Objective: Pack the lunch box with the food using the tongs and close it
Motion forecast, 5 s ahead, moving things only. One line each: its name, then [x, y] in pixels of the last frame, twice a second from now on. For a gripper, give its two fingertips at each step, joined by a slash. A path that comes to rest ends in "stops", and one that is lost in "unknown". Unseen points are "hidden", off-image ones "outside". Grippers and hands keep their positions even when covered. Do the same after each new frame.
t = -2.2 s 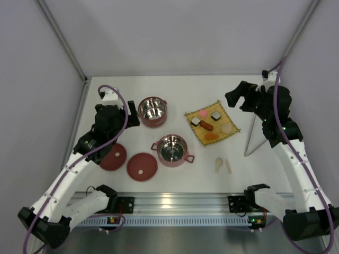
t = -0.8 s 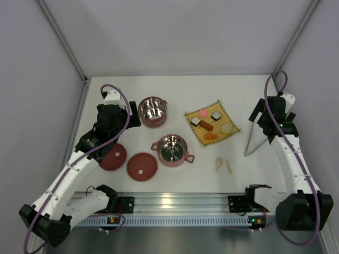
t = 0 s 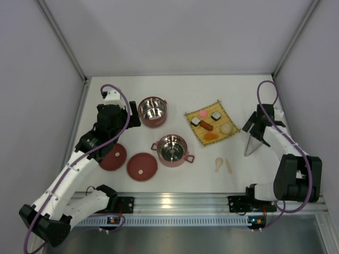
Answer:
metal tongs: [256, 137] [256, 137] [256, 137] [256, 137] [257, 137] [257, 137] [257, 137] [256, 136] [256, 132] [256, 126] [255, 124]
robot's right gripper: [249, 131]/[265, 142] [249, 135]/[264, 146] [249, 136]/[263, 146] [253, 138]/[258, 142] [249, 137]/[260, 144] [247, 134]/[262, 145] [253, 137]/[259, 142] [251, 136]/[258, 141] [252, 134]/[260, 140] [252, 129]/[261, 136] [251, 126]/[262, 133]

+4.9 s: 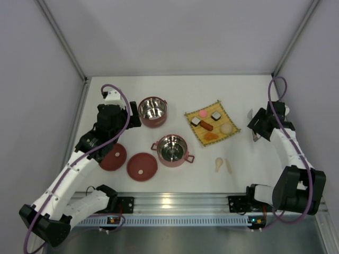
metal tongs: [255, 125] [254, 118] [245, 115] [229, 120] [225, 124] [223, 127] [222, 123] [221, 121] [220, 121] [220, 119] [213, 110]
black and white sushi roll: [216, 115] [216, 115] [216, 115] [216, 115] [216, 115] [216, 115] [216, 115] [216, 115] [216, 114] [215, 112] [208, 102]
robot's right gripper: [251, 127]/[262, 135] [252, 123]/[260, 128] [241, 116]/[248, 119] [226, 124]/[233, 126] [221, 129]/[229, 130] [220, 131]/[228, 132] [218, 128]/[226, 129] [217, 124]/[225, 125] [218, 124]/[224, 125] [219, 125]/[224, 125] [219, 118]/[224, 118]

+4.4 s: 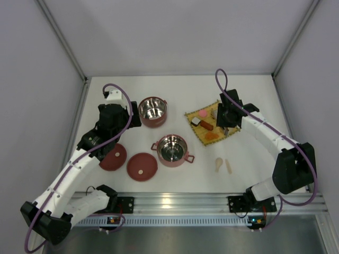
metal tongs: [220, 121] [214, 112] [202, 105] [171, 107] [165, 112] [164, 111] [164, 110] [170, 109] [204, 112] [205, 127] [203, 126]
black and white sushi roll: [216, 114] [209, 103] [196, 94] [162, 97] [156, 104] [155, 105] [157, 115] stops
robot's right gripper: [219, 125]/[224, 125] [219, 119]/[225, 119] [201, 106]/[207, 106] [168, 111]/[173, 110] [164, 116]/[169, 115] [162, 115]/[169, 113] [162, 115]/[169, 113] [168, 108]/[177, 106] [202, 119]/[211, 118] [203, 131]/[211, 129] [200, 130]/[209, 128]

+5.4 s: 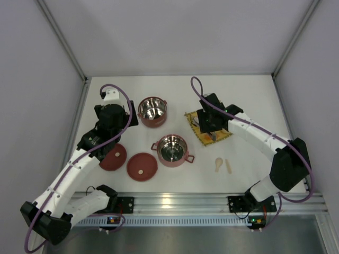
metal tongs: [204, 127] [204, 128] [203, 123] [199, 115] [182, 104] [167, 111] [166, 110] [165, 109] [200, 103] [219, 123] [213, 120]
black and white sushi roll: [197, 121] [197, 121] [195, 116] [191, 108] [173, 96] [159, 106] [160, 109] [160, 112] stops
robot's right gripper: [203, 130]/[211, 129] [202, 131]/[208, 130] [203, 130]/[208, 129] [200, 119]/[205, 118] [177, 106]/[183, 104] [166, 116]/[171, 114] [165, 116]/[172, 114] [163, 113]/[171, 111] [195, 107]/[204, 106] [217, 128]/[226, 127] [210, 124]/[218, 124]

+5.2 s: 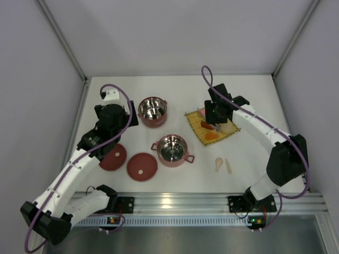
metal tongs: [211, 118] [209, 118] [209, 119] [209, 119] [198, 114] [185, 107] [173, 101] [166, 112] [165, 112] [190, 110] [232, 128]
pink round food slice: [203, 113] [203, 113] [203, 113] [203, 112] [192, 106] [177, 99] [163, 93] [156, 106] [151, 111] stops
robot's right gripper: [208, 122]/[216, 122] [206, 121]/[214, 120] [207, 122]/[214, 121] [208, 123]/[213, 123] [208, 120]/[212, 120] [204, 111]/[209, 110] [172, 105]/[177, 104] [164, 116]/[170, 114] [164, 116]/[171, 114] [190, 113]/[198, 111] [230, 131]/[240, 132]

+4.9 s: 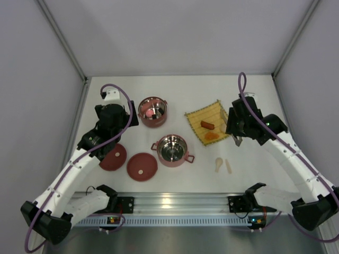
metal tongs: [232, 126] [233, 138] [230, 137] [230, 137] [231, 134] [222, 120] [193, 107] [164, 113] [163, 112] [164, 112] [174, 112]
beige round bun: [226, 128] [226, 128] [226, 128] [226, 128] [226, 125] [214, 110] [181, 97] [152, 105] [151, 106] [149, 112] [150, 112]
robot's right gripper: [229, 129]/[239, 130] [231, 141]/[241, 142] [227, 141]/[237, 142] [228, 140]/[238, 141] [230, 140]/[235, 140] [228, 120]/[232, 120] [184, 108]/[188, 107] [163, 117]/[167, 116] [161, 116]/[168, 114] [161, 116]/[169, 114] [177, 118]/[186, 116]

